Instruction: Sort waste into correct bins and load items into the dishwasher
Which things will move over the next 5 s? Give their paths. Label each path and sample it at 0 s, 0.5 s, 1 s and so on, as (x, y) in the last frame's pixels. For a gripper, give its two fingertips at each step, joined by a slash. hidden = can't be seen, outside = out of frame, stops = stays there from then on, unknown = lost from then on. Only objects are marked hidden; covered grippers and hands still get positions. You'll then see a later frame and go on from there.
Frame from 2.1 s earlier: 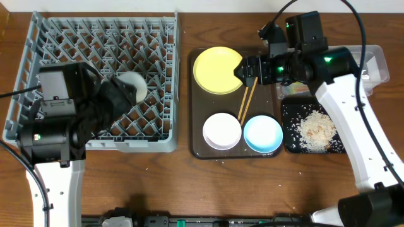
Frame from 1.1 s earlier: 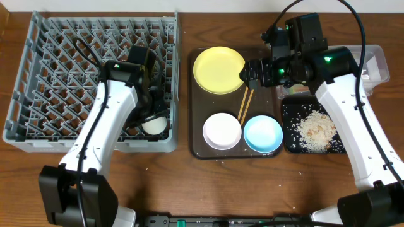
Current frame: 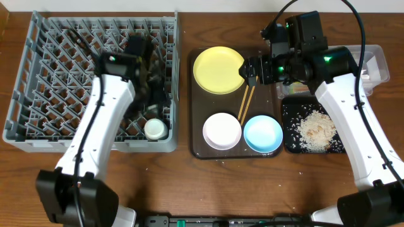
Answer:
pale pink bowl: (222, 131) (222, 131) (222, 131) (222, 131) (222, 131) (222, 131) (223, 130) (219, 120) (201, 75) (171, 31) (159, 15)
robot's left gripper: (139, 107)/(164, 99) (150, 88)/(177, 82) (172, 94)/(198, 91) (195, 116)/(219, 115) (189, 120)/(211, 122) (192, 119)/(213, 123) (200, 128)/(210, 129) (204, 123)/(205, 123) (174, 77)/(176, 77) (143, 28)/(144, 28) (150, 12)/(151, 12)
robot's right gripper: (240, 71)/(269, 67) (243, 64)/(272, 62) (248, 66)/(276, 65) (251, 66)/(280, 66) (267, 59)/(297, 59) (325, 60)/(360, 69) (325, 64)/(362, 73) stops

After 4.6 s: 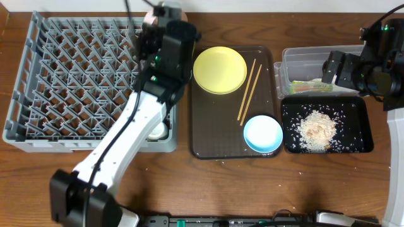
pale pink bowl: (164, 23) (158, 14) (151, 11) (144, 14) (140, 16) (141, 17) (151, 24) (156, 32) (157, 38) stops
robot's left gripper: (145, 23)/(146, 23) (150, 10)/(151, 10) (129, 4)/(130, 5) (129, 13)/(130, 13) (128, 13)/(129, 13) (129, 17)/(130, 17) (140, 23)/(142, 24) (144, 30)/(155, 37) (150, 38)/(163, 45) (163, 43)/(181, 47) (198, 97)/(218, 99)

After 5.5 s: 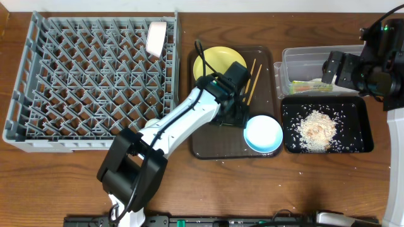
light blue bowl: (263, 134) (263, 134) (263, 134) (265, 137) (234, 113) (204, 89) (183, 72) (163, 68) (137, 57) (136, 57) (133, 61)
robot's left gripper: (227, 119)/(246, 122) (241, 126)/(260, 131) (242, 134)/(258, 138) (249, 135)/(250, 135) (226, 105)/(227, 105) (179, 82)/(180, 82) (164, 74)/(165, 74) (156, 69)/(157, 69) (127, 61)/(128, 61) (126, 61)/(126, 61) (125, 66)/(125, 66)

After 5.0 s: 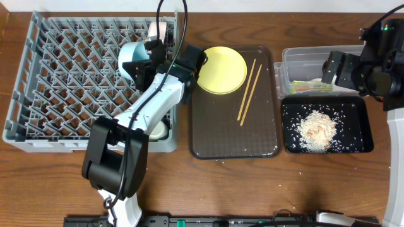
light blue bowl: (133, 61) (140, 64) (146, 68) (152, 75) (153, 82) stops
yellow plate: (220, 70) (220, 70) (220, 70) (220, 70) (220, 70) (220, 70) (220, 70) (220, 70) (222, 71) (224, 72) (228, 76)
wooden chopstick: (247, 90) (247, 90) (247, 90) (247, 90) (247, 90) (247, 90) (247, 90) (247, 90) (247, 90) (247, 90) (254, 96)
wooden chopstick: (251, 95) (251, 95) (251, 95) (251, 95) (251, 95) (251, 95) (251, 95) (251, 95) (251, 95) (251, 95) (257, 102)
robot's left gripper: (125, 66)/(125, 66) (128, 69)/(129, 69) (138, 74)/(139, 74) (138, 81)/(151, 80) (154, 82)/(175, 83) (193, 79)/(215, 79) (198, 88)/(213, 82) (201, 88)/(213, 82) (202, 87)/(212, 82) (205, 89)/(211, 86) (206, 87)/(207, 87)

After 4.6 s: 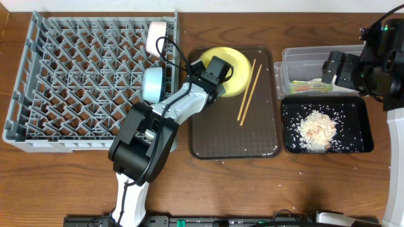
yellow plate: (225, 72) (229, 77) (199, 66) (160, 52) (122, 38) (119, 40) hidden hidden hidden (125, 57) (125, 57)
wooden chopstick: (247, 90) (256, 98) stops
wooden chopstick: (251, 95) (259, 104) (261, 105) (261, 105) (261, 105) (261, 105) (261, 105) (261, 105) (261, 105) (261, 105) (265, 106)
robot's left gripper: (208, 89)/(210, 87) (206, 83)/(206, 83) (182, 45)/(183, 45) (111, 28)/(112, 28) (97, 23)/(99, 23) (106, 34)/(112, 38) (107, 38)/(124, 41) (132, 40)/(155, 39) (211, 76)/(230, 80) (242, 96)/(259, 102) (245, 102)/(261, 108)

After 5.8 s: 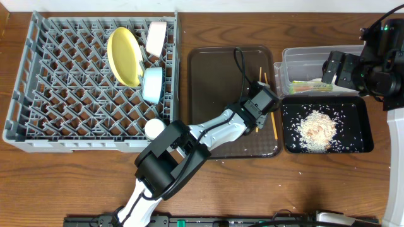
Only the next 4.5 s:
wooden chopstick: (258, 100) (253, 97) (252, 97) (248, 96) (242, 95) hidden (130, 94) (138, 107) (138, 105) (138, 103)
robot's left gripper: (245, 104)/(262, 110) (248, 104)/(253, 106) (247, 106)/(253, 108) (247, 109)/(248, 109) (214, 83)/(216, 83) (134, 89)/(136, 89) (122, 99)/(128, 100) (123, 90)/(143, 91) (197, 79)/(217, 82) (248, 92)/(267, 96)

